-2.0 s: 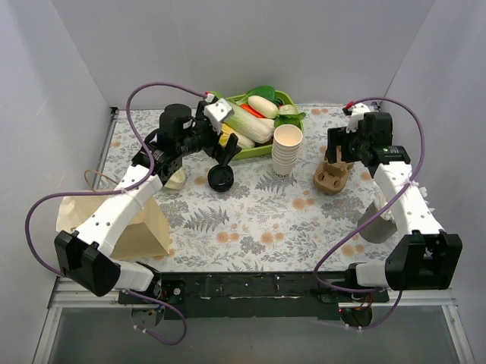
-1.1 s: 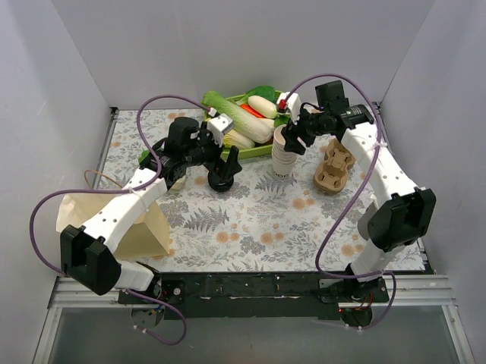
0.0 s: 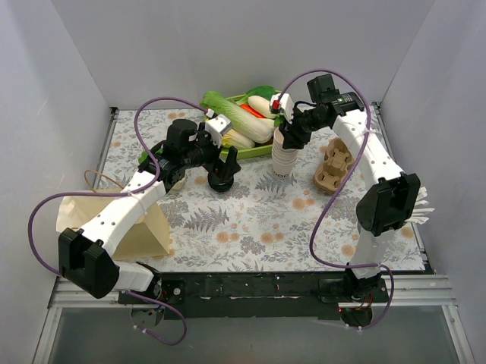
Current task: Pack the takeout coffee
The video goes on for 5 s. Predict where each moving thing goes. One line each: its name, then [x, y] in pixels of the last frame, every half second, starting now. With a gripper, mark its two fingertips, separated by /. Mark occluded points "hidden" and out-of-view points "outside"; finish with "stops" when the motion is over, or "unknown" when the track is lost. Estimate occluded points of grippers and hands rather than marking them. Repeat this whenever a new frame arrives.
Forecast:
white paper cup: [286, 142] [286, 142] [289, 139] [294, 137] [294, 136] [294, 136] [295, 136] [296, 136] [297, 136] [298, 130] [299, 132]
stack of white paper cups: [285, 153] [285, 153] [286, 153] [291, 149] [292, 149] [292, 149] [293, 149] [294, 150] stops
robot's left gripper: [221, 151]/[241, 168] [221, 152]/[241, 169] [225, 149]/[245, 164] [248, 144]/[267, 148] [265, 137]/[279, 135] [270, 132]/[283, 129] [270, 132]/[285, 128] [270, 132]/[285, 129] [269, 131]/[285, 128] [267, 141]/[284, 140] [272, 137]/[286, 136]
robot's right gripper: [283, 147]/[285, 138] [284, 145]/[286, 141] [287, 139]/[287, 139] [293, 132]/[293, 132] [294, 131]/[294, 131] [293, 133]/[293, 133] [290, 134]/[290, 134] [291, 134]/[291, 134] [291, 132]/[291, 132] [295, 121]/[295, 121] [295, 123]/[295, 123]

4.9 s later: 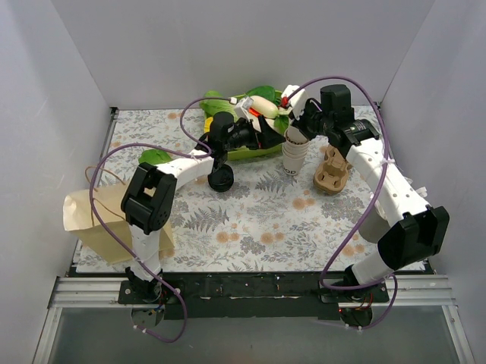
stack of white paper cups: [295, 153] [297, 152] [297, 152] [297, 152] [298, 152] [299, 152] [300, 154] [301, 156] [301, 158] stops
robot's left gripper: [271, 139]/[286, 139] [275, 135]/[288, 133] [277, 140]/[291, 136] [280, 142]/[293, 141] [281, 143]/[293, 139] [279, 141]/[292, 135] [278, 139]/[292, 133] [276, 139]/[291, 134] [275, 140]/[291, 138] [273, 146]/[291, 148] [264, 136]/[276, 159]
robot's right gripper: [295, 123]/[295, 123] [296, 131]/[296, 131] [295, 133]/[295, 133] [295, 133]/[295, 133] [295, 136]/[295, 136] [296, 138]/[296, 138] [296, 135]/[296, 135] [295, 134]/[295, 134] [297, 129]/[297, 129] [301, 118]/[301, 118] [303, 122]/[303, 122]

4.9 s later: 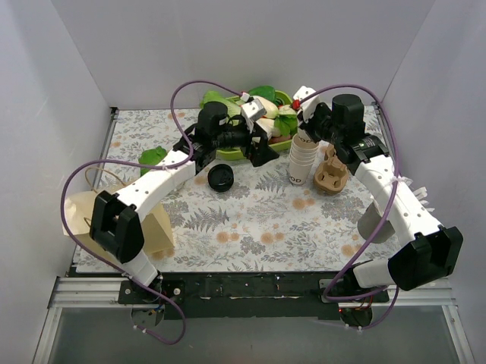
white paper cup: [307, 133] [308, 139] [311, 145] stops
brown paper bag: [118, 221] [118, 220] [113, 219] [105, 221] [97, 222] [96, 224] [98, 226] [100, 227] [102, 227] [104, 227] [107, 226]
robot's left gripper: [266, 134]/[279, 155] [226, 198]/[227, 221] [164, 224]/[165, 250] [160, 189]/[172, 212] [238, 133]/[259, 148] [272, 138]/[286, 134] [285, 143]/[298, 140] [273, 150]/[289, 163] [279, 162]/[297, 178] [276, 147]/[294, 148] [285, 154]/[300, 150]
robot's right gripper: [302, 121]/[302, 121] [305, 129]/[305, 129] [307, 134]/[307, 134] [308, 137]/[308, 137] [306, 142]/[306, 142] stops

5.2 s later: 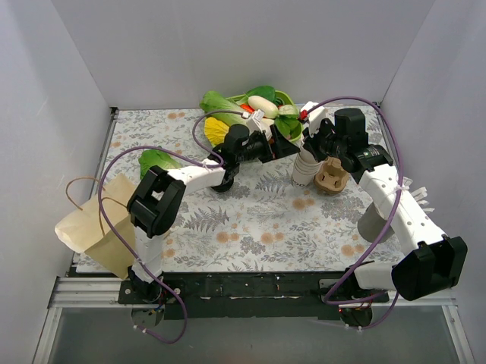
white paper cup: [311, 148] [311, 148] [312, 147] [314, 142] [316, 138] [318, 137] [320, 135] [323, 125] [312, 146] [290, 181] [284, 193]
stack of white paper cups: [306, 163] [307, 164] [308, 164] [310, 162] [312, 160] [314, 159] stops
robot's left gripper: [285, 154]/[299, 149] [288, 147]/[301, 141] [288, 148]/[301, 141] [285, 148]/[303, 147] [288, 149]/[305, 150] [289, 145]/[306, 149] [292, 134]/[309, 142] [287, 115]/[305, 132] [257, 147]/[272, 171] [231, 174]/[247, 194] [213, 188]/[226, 210]
robot's right gripper: [305, 144]/[305, 144] [305, 145]/[305, 145] [305, 145]/[305, 145] [305, 138]/[305, 138] [309, 125]/[309, 125] [313, 127]/[313, 127] [314, 128]/[314, 128] [320, 115]/[320, 115] [303, 133]/[303, 133] [286, 189]/[286, 189] [284, 200]/[284, 200]

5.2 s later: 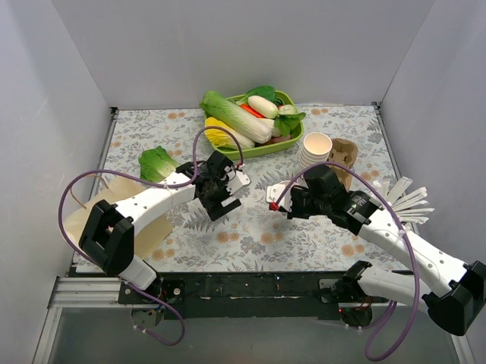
white paper cup: [282, 197] [275, 200] [269, 205] [266, 209] [267, 208] [268, 207] stops
robot's left gripper: [204, 193]/[217, 215] [181, 184]/[194, 206] [195, 168]/[212, 188] [201, 168]/[218, 187] [205, 168]/[223, 187] [218, 169]/[232, 182] [227, 169]/[235, 176] [230, 175]/[234, 178] stops
robot's right gripper: [281, 205]/[281, 205] [276, 204]/[276, 204] [265, 211]/[265, 211] [259, 211]/[259, 211] [261, 214]/[262, 209] [276, 209]/[278, 197] [289, 190]/[295, 180] stops

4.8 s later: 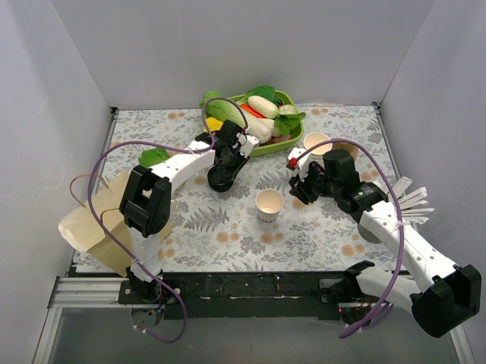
black cup lid: [220, 177] [220, 176] [221, 174] [227, 165] [258, 165] [274, 188] [278, 195] [277, 195] [274, 197] [271, 197] [269, 197]
robot's left gripper: [230, 176]/[234, 179] [230, 178]/[233, 180] [230, 179]/[231, 180] [235, 167]/[236, 167] [262, 162]/[263, 163] [273, 193]/[273, 193] [276, 194]/[276, 194] [275, 191]/[275, 191] [271, 191]/[271, 191] [268, 190]/[269, 188] [265, 191]/[267, 187]
robot's right gripper: [290, 191]/[296, 182] [290, 190]/[296, 182] [290, 191]/[296, 182] [288, 186]/[293, 178] [300, 167]/[307, 159] [300, 183]/[315, 170] [292, 197]/[304, 184] [287, 198]/[296, 184] [281, 200]/[289, 186] [278, 196]/[286, 182] [274, 196]/[283, 182]

